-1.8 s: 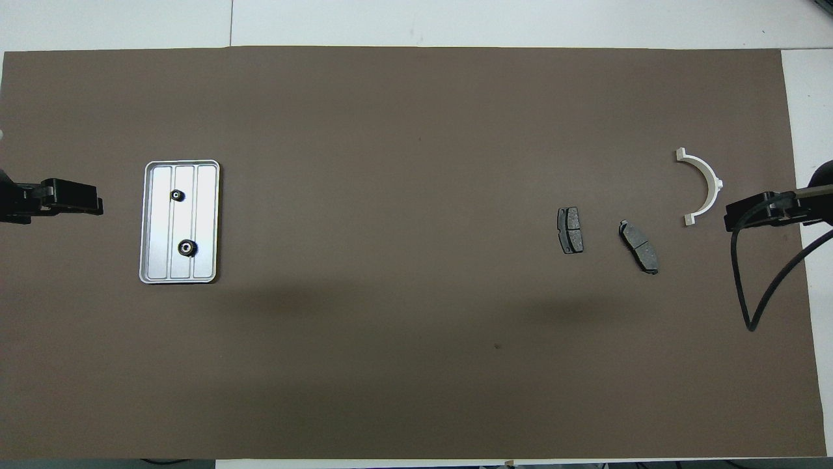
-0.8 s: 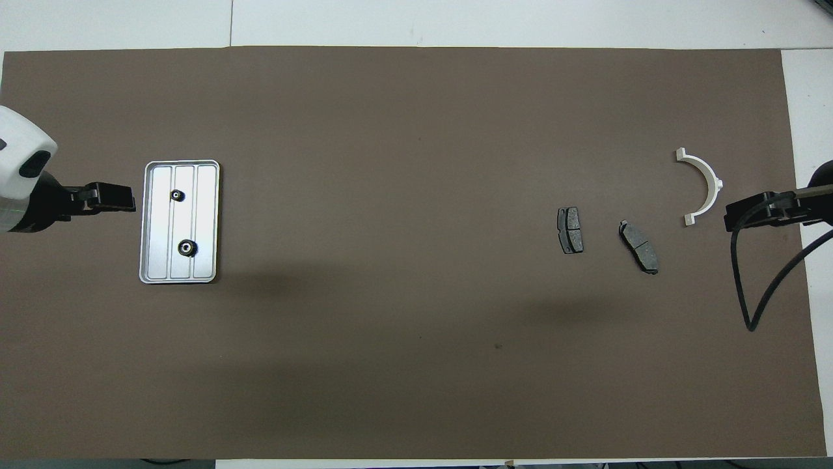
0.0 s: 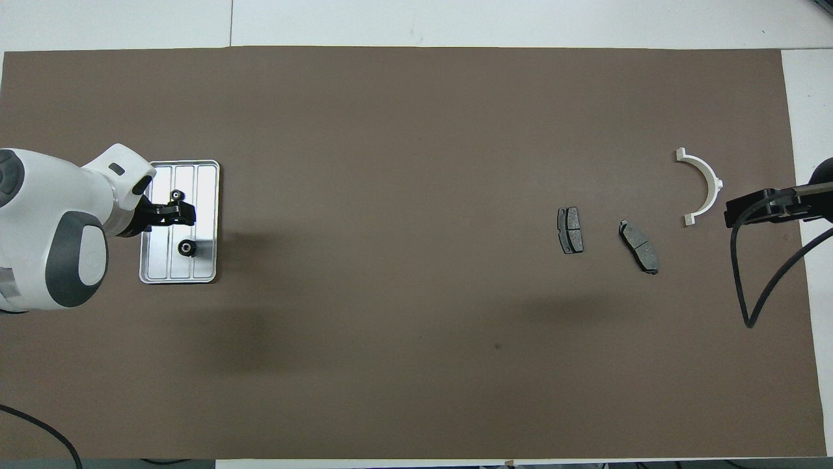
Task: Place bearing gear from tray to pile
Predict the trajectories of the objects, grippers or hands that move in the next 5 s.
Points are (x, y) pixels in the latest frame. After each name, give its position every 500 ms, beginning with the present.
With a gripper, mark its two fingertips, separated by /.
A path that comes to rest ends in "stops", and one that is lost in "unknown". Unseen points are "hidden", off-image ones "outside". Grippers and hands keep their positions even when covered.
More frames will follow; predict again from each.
larger black bearing gear: (187, 248) (187, 248) (187, 248) (187, 248) (188, 243) (228, 223) (307, 203) hidden hidden hidden (396, 231)
robot's left gripper: (188, 218)/(148, 224) (197, 235)/(159, 242) (200, 240)/(164, 246) (199, 243)/(170, 247) (192, 244)/(175, 247) (214, 211)/(197, 216) (343, 197)/(327, 206) (409, 216)/(394, 224) (403, 223)/(388, 231) (403, 223)/(387, 232) (380, 198)/(340, 221)
robot's right gripper: (804, 213)/(732, 219) (804, 186)/(735, 191) (735, 122)/(679, 127) (610, 131)/(553, 134) (537, 157)/(479, 159) (521, 166)/(464, 168) (523, 173)/(466, 175) (522, 175)/(467, 177) (524, 177)/(469, 179) (527, 179)/(471, 182) (537, 182)/(482, 187)

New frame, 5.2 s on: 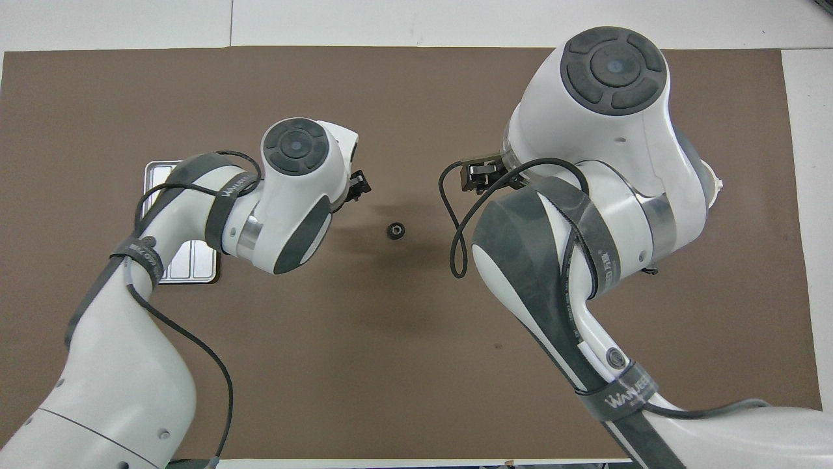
robot's left gripper: (350, 194)/(307, 214) (215, 189)/(170, 198) (185, 189)/(157, 194) (181, 194)/(157, 198) (181, 193)/(160, 196) (177, 192)/(165, 194) (175, 190)/(163, 192) (173, 189)/(161, 192) (173, 190)/(161, 193) (173, 189)/(161, 192) (226, 182)/(215, 186)
robot's right gripper: (536, 181)/(481, 186) (474, 205)/(419, 208) (423, 213)/(373, 217) (416, 217)/(371, 221) (425, 225)/(382, 228) (424, 227)/(383, 231) (420, 226)/(379, 230) (419, 228)/(378, 231) (410, 230)/(389, 232) (453, 194)/(434, 195) (640, 132)/(620, 137)

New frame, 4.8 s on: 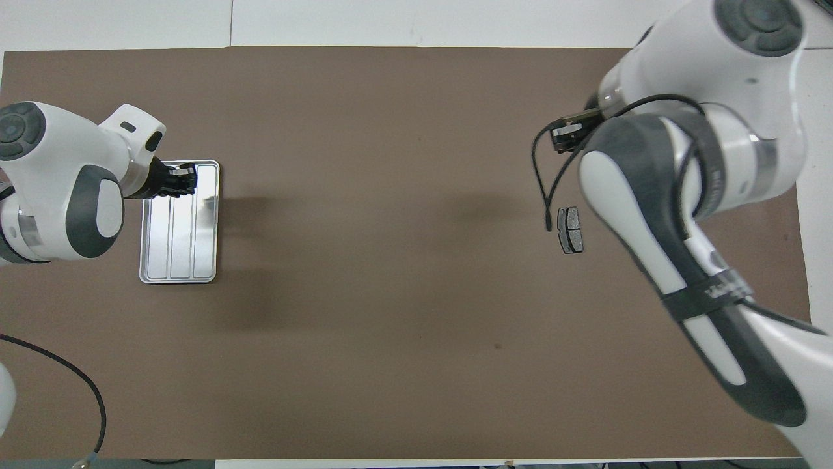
smaller black bearing gear: (182, 190) hidden hidden hidden hidden (398, 206) hidden hidden hidden hidden hidden
robot's left gripper: (188, 187)/(177, 190) (351, 192)/(339, 198) (415, 207)/(405, 212) (405, 199)/(395, 205) (402, 198)/(387, 206) (316, 143)/(270, 174) (134, 193)/(64, 217) (72, 221)/outside (80, 202)/(11, 217) (97, 203)/(30, 216) (106, 204)/(41, 216)
robot's right gripper: (583, 142)/(563, 146) (673, 146)/(656, 152) (664, 168)/(648, 174) (652, 173)/(637, 178) (657, 173)/(630, 182) (696, 145)/(645, 160) (515, 197)/(453, 203) (436, 207)/(382, 211) (423, 202)/(376, 205) (423, 204)/(381, 208) (418, 206)/(382, 210)

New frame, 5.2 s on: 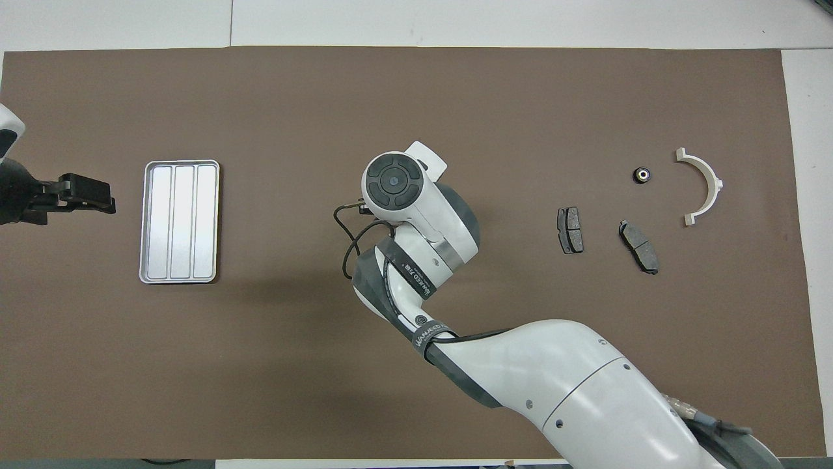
robot's left gripper: (106, 204)/(42, 216) (106, 212)/(39, 222) (87, 205)/(16, 216) stops
robot's right gripper: (410, 205)/(388, 207) (428, 186)/(416, 187) (586, 123)/(572, 126) (653, 142)/(641, 146) (613, 170)/(602, 174) (602, 180)/(592, 183) (600, 181)/(590, 185) (609, 177)/(586, 184) (667, 141)/(613, 155) (753, 182)/(681, 194) (776, 206)/(701, 216)

